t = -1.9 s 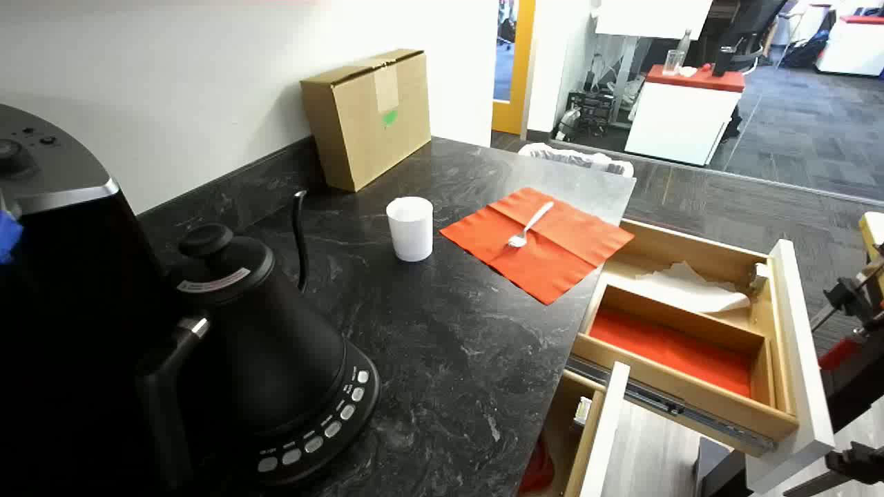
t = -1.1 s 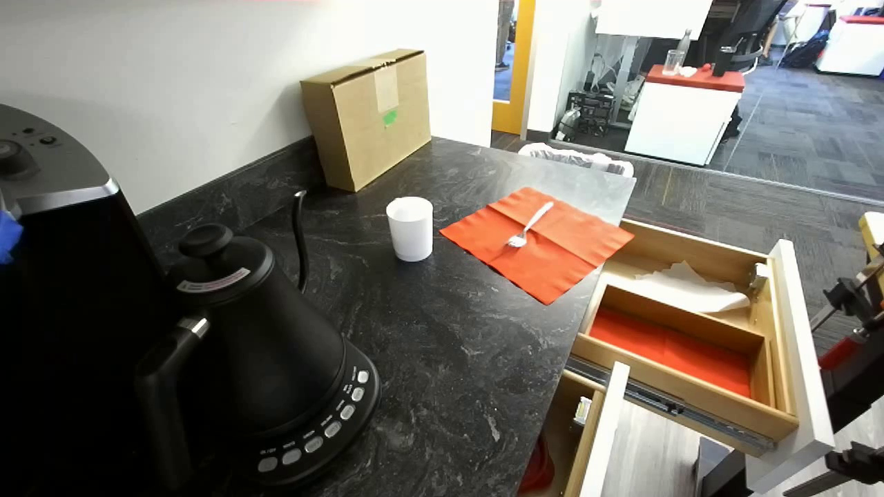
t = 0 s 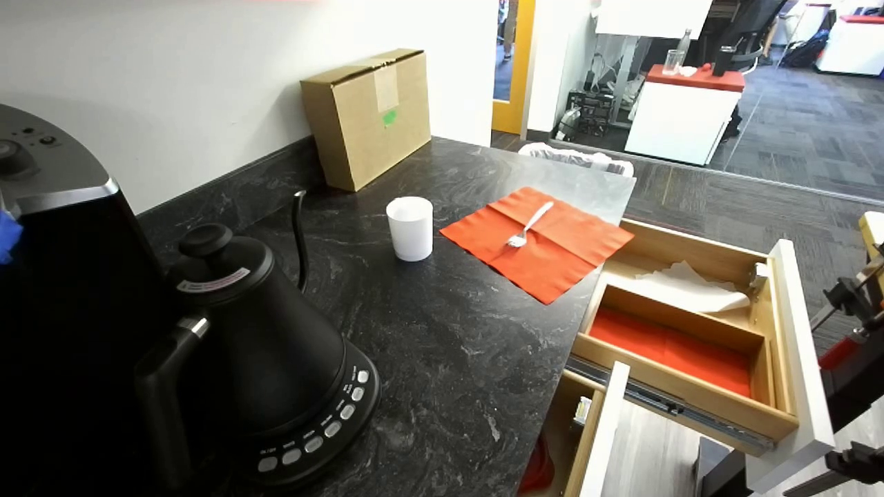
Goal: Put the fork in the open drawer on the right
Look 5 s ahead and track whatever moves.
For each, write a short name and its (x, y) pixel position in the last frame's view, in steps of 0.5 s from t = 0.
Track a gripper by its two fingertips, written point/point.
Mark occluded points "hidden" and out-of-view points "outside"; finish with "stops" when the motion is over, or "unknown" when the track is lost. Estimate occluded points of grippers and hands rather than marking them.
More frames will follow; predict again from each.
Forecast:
gripper: outside outside outside outside outside (761, 50)/(677, 30) (702, 60)/(629, 42) (648, 82)/(584, 66) (630, 121)/(566, 108) (623, 131)/(561, 116) (621, 133)/(561, 119)

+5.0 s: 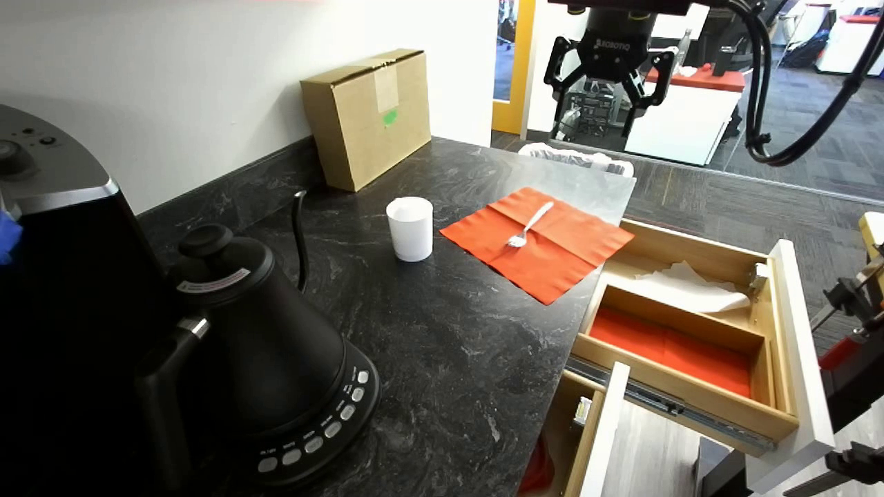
gripper: (621, 133)/(561, 119) (617, 143)/(559, 129) (590, 166)/(539, 151) (576, 201)/(531, 187) (569, 205)/(525, 191) (571, 216)/(527, 204) (572, 225)/(529, 212) (539, 215)/(500, 200) (544, 222)/(504, 211) (548, 218)/(508, 208) (548, 213)/(507, 203)

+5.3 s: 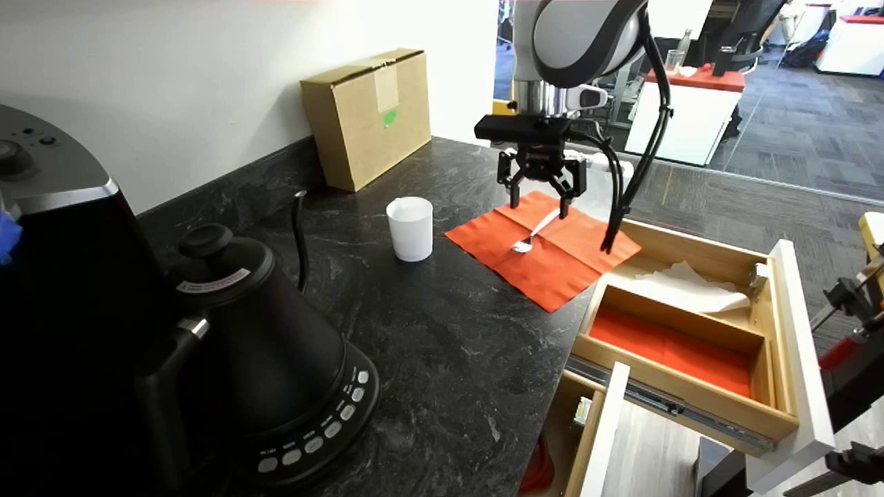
silver fork: (536, 232) (536, 232) (535, 229) (535, 229) (535, 229) (535, 229) (541, 232) (550, 233) (550, 229) (562, 220) (576, 213)
gripper: (562, 217)/(518, 208) (576, 238)/(530, 227) (575, 240)/(530, 225) (575, 231)/(530, 215) (577, 232)/(533, 216) (577, 233)/(536, 219) (565, 234)/(545, 227) (557, 231)/(553, 230) (557, 227)/(553, 226) (564, 209)/(559, 207) (585, 210)/(580, 208)

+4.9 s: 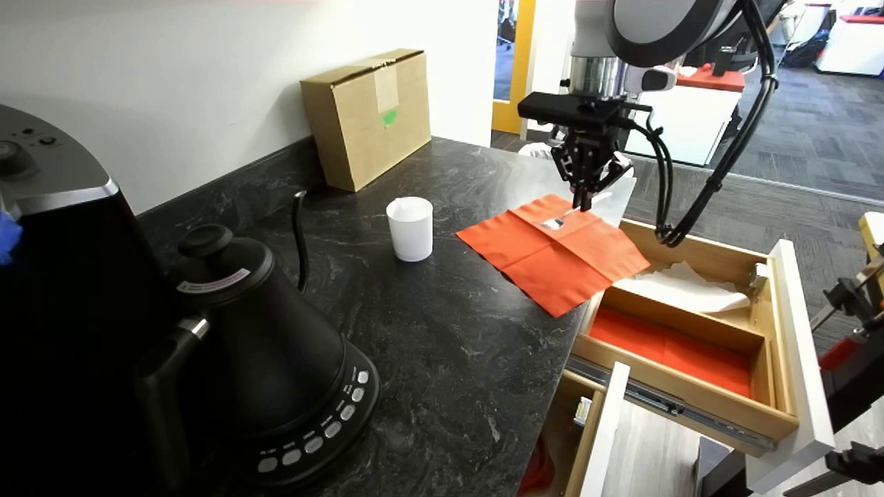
silver fork: (573, 211) (592, 222) (611, 233) (634, 260) (662, 279) (691, 281) (701, 281) (697, 278) (691, 282) (680, 310) (670, 337)
gripper: (583, 209)/(579, 207) (598, 218)/(594, 216) (626, 231)/(623, 229) (647, 259)/(644, 257) (686, 288)/(683, 284) (711, 281)/(710, 278) (718, 288)/(716, 285) (714, 285)/(712, 281) (706, 280)/(705, 276) (708, 287)/(704, 276) (714, 296)/(703, 266)

